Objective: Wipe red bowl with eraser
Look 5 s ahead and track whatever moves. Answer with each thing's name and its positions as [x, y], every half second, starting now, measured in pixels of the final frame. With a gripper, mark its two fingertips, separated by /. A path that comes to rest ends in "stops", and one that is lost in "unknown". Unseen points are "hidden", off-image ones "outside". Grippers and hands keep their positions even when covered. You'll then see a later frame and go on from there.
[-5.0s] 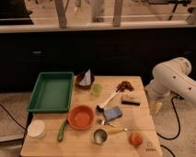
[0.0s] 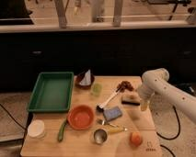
robot's right gripper: [142, 112]/[134, 94] [142, 111]/[133, 95] [142, 111]/[132, 95] [142, 111]/[132, 96] [142, 112]/[132, 96] [142, 112]/[132, 97] [142, 112]/[132, 97] [142, 112]/[132, 97] [140, 111]/[129, 96] [137, 111]/[127, 96] [133, 107]/[128, 102]

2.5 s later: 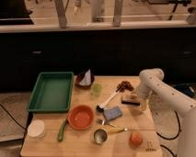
tan and black eraser: [131, 100] [131, 100] [131, 100] [131, 100] [131, 100] [132, 101] [131, 102] [127, 102] [124, 103] [120, 104] [116, 104]
robot's right gripper: [142, 112]/[132, 97] [142, 112]/[132, 97] [142, 112]/[132, 97] [140, 111]/[129, 96] [137, 111]/[127, 96] [133, 107]/[128, 102] [131, 105]/[130, 104] [133, 103]/[132, 102] [133, 100]/[132, 99] [131, 100]/[130, 99] [128, 101]/[127, 100]

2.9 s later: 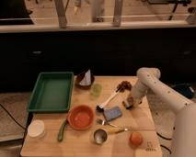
tan and black eraser: [132, 102] [128, 102] [124, 103] [121, 103] [117, 104] [113, 105] [109, 105] [106, 106] [102, 106] [98, 107] [96, 108]
robot's right gripper: [131, 105]/[130, 104] [133, 104]/[132, 103] [133, 100]/[133, 99] [132, 100]/[131, 99] [128, 100]/[127, 99] [124, 102]/[123, 101] [116, 102]/[115, 101] [110, 104]/[109, 103] [104, 106]/[103, 106] [98, 108]/[97, 108] [88, 111]/[87, 111]

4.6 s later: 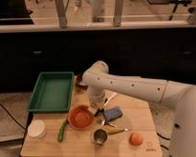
tan and black eraser: [97, 107] [96, 108] [95, 109] [93, 109] [92, 110] [91, 111] [89, 112] [88, 113] [86, 113] [85, 114] [84, 115]
robot's right gripper: [96, 109]/[95, 108] [88, 111]/[87, 111] [85, 113]/[84, 113] [85, 114]/[84, 113] [85, 114]/[83, 114] [84, 115]/[83, 115] stops

